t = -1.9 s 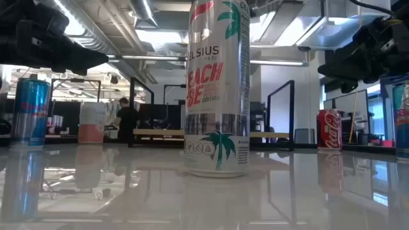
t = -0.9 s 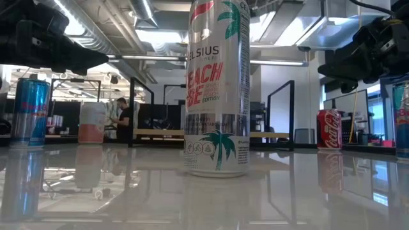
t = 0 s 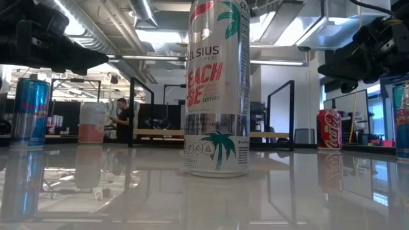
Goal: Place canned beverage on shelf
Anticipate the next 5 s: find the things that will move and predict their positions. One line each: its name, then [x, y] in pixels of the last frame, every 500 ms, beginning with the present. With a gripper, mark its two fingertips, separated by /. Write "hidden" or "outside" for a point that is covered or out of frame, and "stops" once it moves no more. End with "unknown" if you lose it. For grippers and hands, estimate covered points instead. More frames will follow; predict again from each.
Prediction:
robot's left gripper: [108, 59]/[106, 58] [108, 60]/[106, 58] [111, 61]/[109, 61] [102, 17]/[100, 15] [104, 13]/[103, 11] stops
robot's right gripper: [318, 72]/[318, 72] [318, 71]/[318, 71] [318, 69]/[318, 69] [315, 60]/[315, 60] [292, 55]/[292, 55] [238, 38]/[238, 38] [210, 42]/[213, 50] [204, 53]/[211, 65] [200, 71]/[205, 81] [203, 95]/[210, 97] [203, 107]/[209, 108]

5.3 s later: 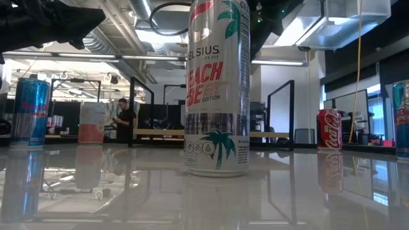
robot's right gripper: [204, 107]/[209, 106] [212, 67]/[216, 71] [228, 63]/[235, 66] [237, 63]/[245, 66] [237, 88]/[245, 89] [240, 100]/[246, 99] [243, 104]/[249, 103] [244, 105]/[250, 104] [245, 94]/[252, 94] [234, 53]/[238, 59] [244, 31]/[240, 42]

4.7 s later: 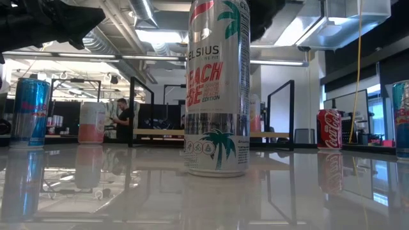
robot's left gripper: [105, 15]/[104, 13] [105, 15]/[104, 13] [105, 13]/[104, 11] [108, 26]/[108, 20] [109, 32]/[119, 28] [112, 38]/[123, 39] [100, 80]/[109, 82] [98, 82]/[108, 85] [95, 82]/[110, 87] [88, 101]/[106, 107] [86, 107]/[102, 112]
robot's right gripper: [232, 41]/[233, 49] [259, 31]/[253, 42] [264, 29]/[258, 40] [270, 41]/[266, 48] [277, 40]/[274, 47] [279, 44]/[276, 50] stops

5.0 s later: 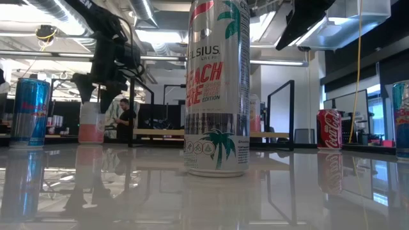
pink and white Spindrift can: [91, 123] [94, 123] [97, 123] [99, 123] [102, 123] [105, 123] [106, 123] [106, 123] [106, 123] [105, 120] [102, 106]
robot's left gripper: [86, 107]/[102, 112] [89, 108]/[98, 110] [90, 108]/[101, 111] [93, 110]/[106, 112] [97, 110]/[110, 113] [96, 109]/[107, 112] [96, 105]/[109, 107] [103, 102]/[118, 103] [101, 110]/[116, 112] [104, 112]/[114, 114] [99, 93]/[106, 93]

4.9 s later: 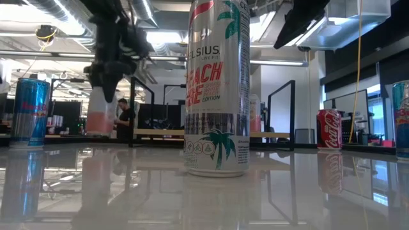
pink and white Spindrift can: [102, 111] [102, 87] [108, 97] [114, 107] [119, 114] [119, 114] [119, 114] [119, 114] [121, 114] [153, 115] [171, 116]
robot's left gripper: [100, 99]/[108, 99] [102, 76]/[105, 71] [113, 80]/[109, 74] [123, 100]/[118, 95] [129, 94]/[121, 85] [105, 66]/[98, 57] [85, 100]/[74, 92] [101, 119]/[87, 116] [116, 131]/[106, 131] [146, 127]/[141, 126] [155, 120]/[151, 120]
robot's right gripper: [279, 41]/[275, 49] [287, 28]/[280, 40] [299, 22]/[286, 38] [299, 28]/[286, 42] [298, 28]/[286, 42] [288, 17]/[277, 34] [255, 2]/[249, 20] [215, 30]/[215, 39] [213, 37]/[214, 44] [204, 35]/[206, 43] [173, 52]/[180, 65]

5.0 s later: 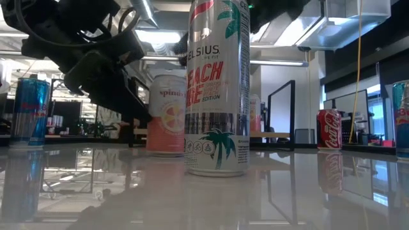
pink and white Spindrift can: [171, 116] [174, 116] [178, 108] [183, 101] [198, 98] [221, 99] [244, 101] [254, 104] [254, 109] stops
robot's left gripper: [155, 120]/[151, 120] [158, 116]/[155, 115] [159, 115]/[156, 114] [157, 111]/[153, 109] [150, 96]/[142, 92] stops
robot's right gripper: [173, 52]/[180, 65] [163, 77]/[172, 84] [161, 95]/[169, 100] [167, 93]/[173, 96] [199, 44]/[202, 51] [231, 53]/[236, 56] [241, 87]/[250, 87] [245, 93]/[255, 93] [243, 99]/[254, 98] [243, 101]/[257, 98] [242, 90]/[256, 87]

